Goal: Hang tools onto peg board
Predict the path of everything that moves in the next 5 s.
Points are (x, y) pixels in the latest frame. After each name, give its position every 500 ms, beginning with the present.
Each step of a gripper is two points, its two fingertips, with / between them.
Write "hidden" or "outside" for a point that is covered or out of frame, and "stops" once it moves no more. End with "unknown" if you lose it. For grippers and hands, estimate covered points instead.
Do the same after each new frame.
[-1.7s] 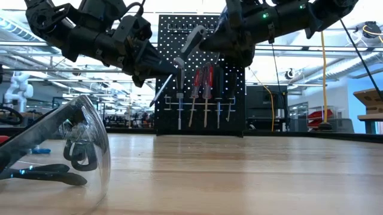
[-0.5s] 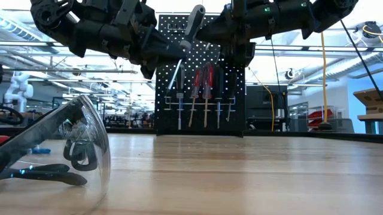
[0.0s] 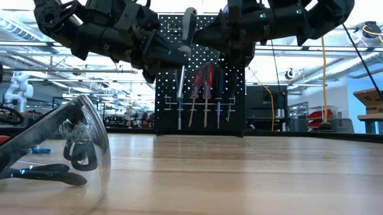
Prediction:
black and gray screwdriver: (186, 50) (180, 41) (175, 32) (161, 38) (159, 53) (162, 58) (163, 60) (163, 62) (168, 74) (171, 83) (171, 87)
robot's left gripper: (187, 64)/(187, 63) (187, 54)/(187, 54) (179, 40)/(179, 40) (167, 48)/(167, 48) (163, 64)/(164, 63) (166, 68)/(166, 68) (167, 70)/(167, 70) (167, 70)/(167, 70) (171, 83)/(171, 83) (172, 94)/(172, 94) (171, 96)/(174, 95)
robot's right gripper: (189, 36)/(189, 36) (195, 41)/(195, 41) (204, 53)/(204, 53) (205, 59)/(205, 59) (205, 58)/(205, 58) (204, 61)/(204, 61) stops

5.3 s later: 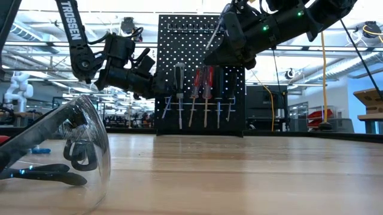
robot's left gripper: (171, 96)/(176, 95) (169, 97)/(176, 95) (167, 89)/(173, 85) (161, 84)/(168, 80) (168, 72)/(174, 71) (170, 69)/(172, 69) (181, 60)/(181, 60) (189, 54)/(189, 54) (183, 47)/(183, 47) (183, 50)/(183, 50) (184, 60)/(184, 60)

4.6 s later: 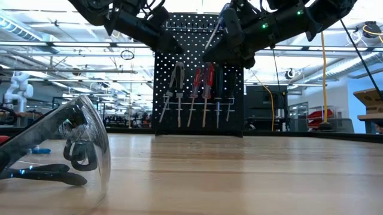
robot's left gripper: (183, 52)/(183, 52) (184, 59)/(184, 59) (182, 63)/(182, 63) (176, 63)/(176, 63) (171, 64)/(171, 64) (166, 56)/(166, 56) (158, 42)/(159, 43) (125, 39)/(120, 32) (48, 45)/(34, 33) (31, 50)/(9, 34) (40, 95)/(12, 87)
robot's right gripper: (203, 59)/(203, 59) (203, 59)/(203, 59) (203, 60)/(203, 60) (203, 61)/(203, 61) (203, 61)/(203, 61) (203, 61)/(203, 61) (203, 62)/(203, 62) (203, 61)/(203, 61) (201, 61)/(201, 61) (207, 75)/(207, 75) (213, 84)/(213, 84)

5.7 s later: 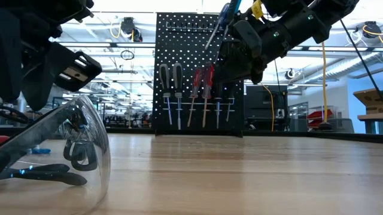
blue T-handle hex key: (31, 150) (31, 150) (31, 150) (31, 150) (31, 150) (71, 149) (113, 144) (123, 143) (125, 143) (127, 143) (129, 143)
robot's left gripper: (36, 106)/(7, 99) outside (6, 139)/(12, 132) outside outside (74, 156)/(80, 154) (120, 147)/(125, 146) (134, 142)/(139, 141) (130, 146)/(130, 146) (148, 110)/(148, 110) (144, 93)/(144, 92)
robot's right gripper: (212, 81)/(212, 81) (212, 81)/(212, 81) (212, 81)/(212, 81) (215, 82)/(215, 82) (214, 75)/(214, 75) (214, 73)/(214, 73) (215, 76)/(215, 76) (216, 78)/(216, 78) (214, 88)/(214, 88) stops

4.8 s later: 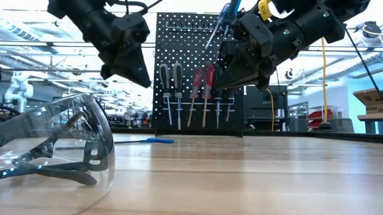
blue T-handle hex key: (129, 143) (129, 143) (129, 143) (128, 142) (128, 142) (129, 142) (130, 143) (130, 143) (143, 129) (172, 98) (187, 84)
robot's left gripper: (150, 85)/(150, 85) (138, 115)/(140, 113) (134, 141)/(138, 141) (135, 145)/(135, 146) (141, 130)/(141, 130) (142, 122)/(142, 122) (136, 134)/(137, 135) (134, 147)/(135, 148) (140, 135)/(140, 135) (160, 92)/(160, 92) (184, 57)/(184, 57)
robot's right gripper: (213, 87)/(213, 87) (212, 85)/(212, 85) (212, 85)/(212, 85) (212, 85)/(212, 85) (211, 84)/(211, 84) (211, 83)/(211, 83) (211, 83)/(211, 83) (211, 83)/(211, 83) (211, 82)/(211, 82) (229, 108)/(229, 108) (179, 70)/(180, 75)

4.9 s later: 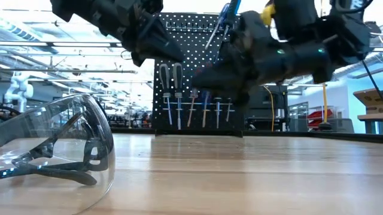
blue T-handle hex key: (190, 78) (175, 110) (160, 143) (165, 138) (170, 132) (166, 140) (165, 144) (166, 144) (166, 143) (171, 139) (181, 134)
robot's left gripper: (183, 58)/(183, 58) (167, 75)/(167, 75) (140, 121)/(139, 121) (139, 157)/(138, 159) (148, 132)/(148, 132) (154, 108)/(154, 108) (144, 139)/(144, 140) (139, 158)/(138, 159) (137, 153)/(137, 153) (149, 132)/(149, 132) (151, 127)/(149, 129)
robot's right gripper: (191, 81)/(191, 83) (184, 102)/(189, 108) (186, 110)/(188, 111) (189, 117)/(190, 118) (193, 114)/(195, 116) (195, 97)/(194, 98) (184, 102)/(185, 103) (172, 114)/(172, 113) (159, 139)/(159, 135) (159, 151)/(159, 148) (165, 155)/(165, 155)

